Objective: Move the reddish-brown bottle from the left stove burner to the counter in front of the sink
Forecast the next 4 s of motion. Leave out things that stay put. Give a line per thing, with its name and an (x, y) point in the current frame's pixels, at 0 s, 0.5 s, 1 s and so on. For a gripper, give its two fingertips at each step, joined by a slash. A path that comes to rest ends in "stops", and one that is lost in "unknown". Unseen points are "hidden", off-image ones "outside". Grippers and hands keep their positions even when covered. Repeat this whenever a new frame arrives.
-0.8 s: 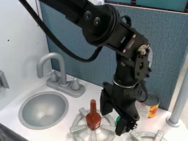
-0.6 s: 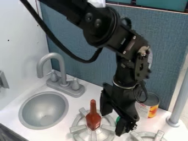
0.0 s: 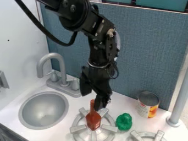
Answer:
reddish-brown bottle: (93, 117) (93, 117) (93, 117) (93, 117) (92, 116) (75, 108) (43, 121) (49, 126) (53, 129)
black robot gripper: (85, 94)/(98, 109) (80, 92)/(92, 106) (83, 98)/(93, 108) (86, 103)/(93, 111) (87, 107)/(92, 112) (69, 99)/(75, 104) (36, 111)/(43, 117) (42, 117)/(48, 122) (45, 121)/(51, 126)

